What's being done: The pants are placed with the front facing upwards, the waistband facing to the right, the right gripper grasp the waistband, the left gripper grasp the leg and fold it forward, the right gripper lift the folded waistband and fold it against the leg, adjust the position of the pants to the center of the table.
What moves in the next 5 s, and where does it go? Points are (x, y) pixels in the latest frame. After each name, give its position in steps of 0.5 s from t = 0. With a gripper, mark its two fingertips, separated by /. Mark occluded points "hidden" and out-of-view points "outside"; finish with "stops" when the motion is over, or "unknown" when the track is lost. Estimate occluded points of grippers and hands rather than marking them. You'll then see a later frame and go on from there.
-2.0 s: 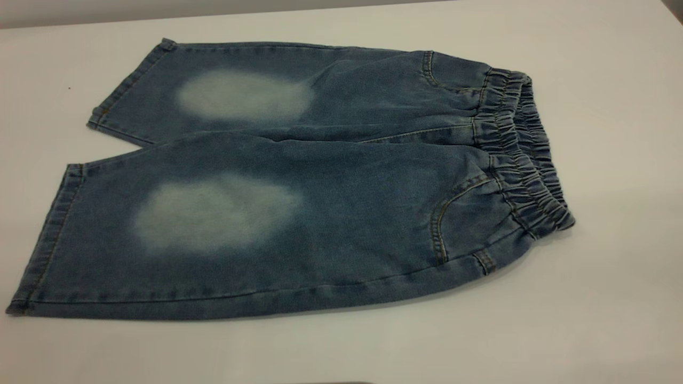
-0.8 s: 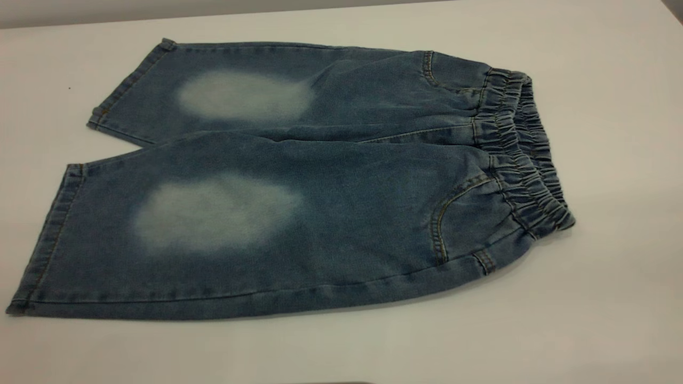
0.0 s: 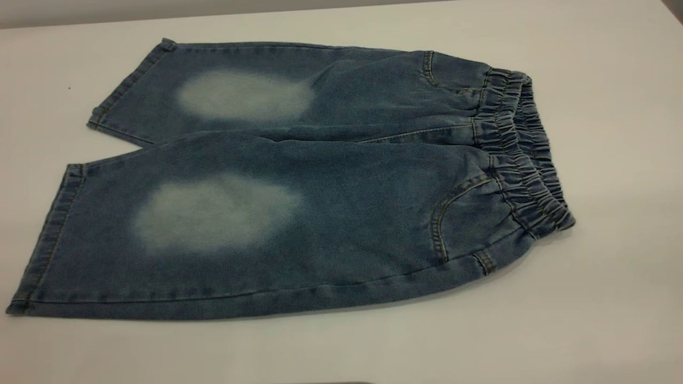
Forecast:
robot's left gripper: outside outside outside outside outside/(6, 127) outside/(21, 124) outside/(22, 127) outside/(22, 126) outside/(22, 125) outside/(17, 128) outside
robot's right gripper: outside outside outside (633, 141)/outside (559, 188)/(602, 215) (532, 212)/(571, 237) (521, 211)/(558, 235) (516, 191)/(552, 214) (513, 198)/(544, 218) (521, 208)/(524, 210) (512, 196)/(514, 198)

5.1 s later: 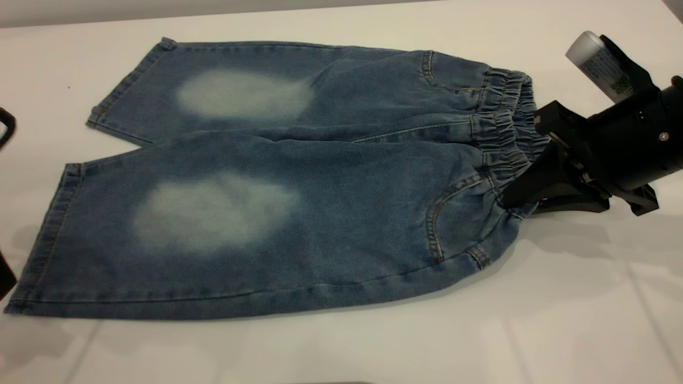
blue denim pants: (292, 185) (292, 185) (292, 182) (289, 185) (312, 181) (330, 159) (348, 135) (383, 126) (387, 124) stops
robot's left gripper: outside/(0, 269) (22, 269)/(56, 289) (41, 264)/(70, 283) (51, 271)/(54, 273) outside outside (73, 32)/(76, 34) (174, 23)/(176, 24) (183, 19)/(195, 22) (173, 20)/(207, 19) (180, 41)/(214, 44)
robot's right gripper: (512, 196)/(514, 197) (512, 196)/(514, 197) (511, 196)/(514, 197) (507, 199)/(510, 201) (560, 225)/(563, 227) (548, 208)/(551, 212) (525, 68)/(527, 73) (567, 67)/(569, 72) (578, 69)/(581, 79) (570, 40)/(587, 87) (538, 86)/(567, 133)

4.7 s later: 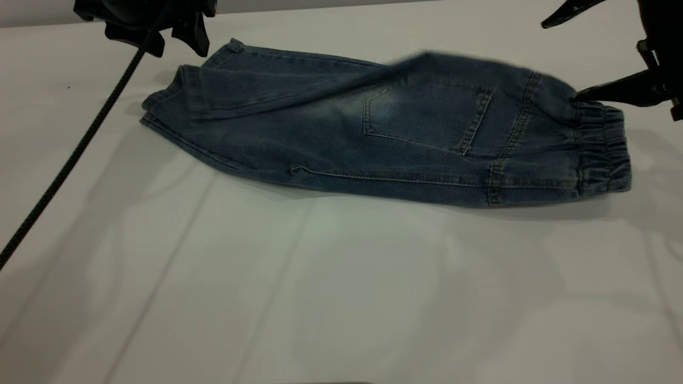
blue denim pants: (391, 127) (391, 127) (391, 127) (391, 127) (389, 124) (369, 105) (380, 121) (368, 124) (358, 124) (355, 125) (345, 130)
robot's left gripper: (173, 27)/(208, 26) (193, 45)/(226, 50) (224, 47)/(257, 54) (226, 49)/(259, 57) (259, 73)/(291, 83) (354, 122)/(385, 138) (409, 140)/(443, 156) (314, 91)/(345, 107) (317, 134)/(346, 151) outside/(273, 15) outside
robot's right gripper: (554, 35)/(572, 85) (555, 139)/(590, 184) (582, 172)/(619, 212) (548, 165)/(578, 201) (566, 164)/(572, 171) (536, 22)/(539, 27) outside outside outside outside outside

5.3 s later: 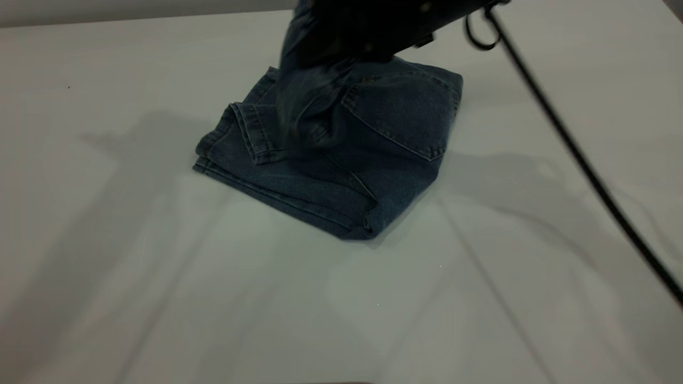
blue denim pants: (337, 133) (329, 136) (320, 139) (319, 141) (312, 151) (304, 167) stops
robot's right gripper: (312, 49)/(318, 50) (217, 52)/(268, 56) (250, 58)/(297, 62) (264, 119)/(297, 139) (260, 157)/(295, 169) (262, 195)/(301, 191) (195, 5)/(246, 0) outside stops

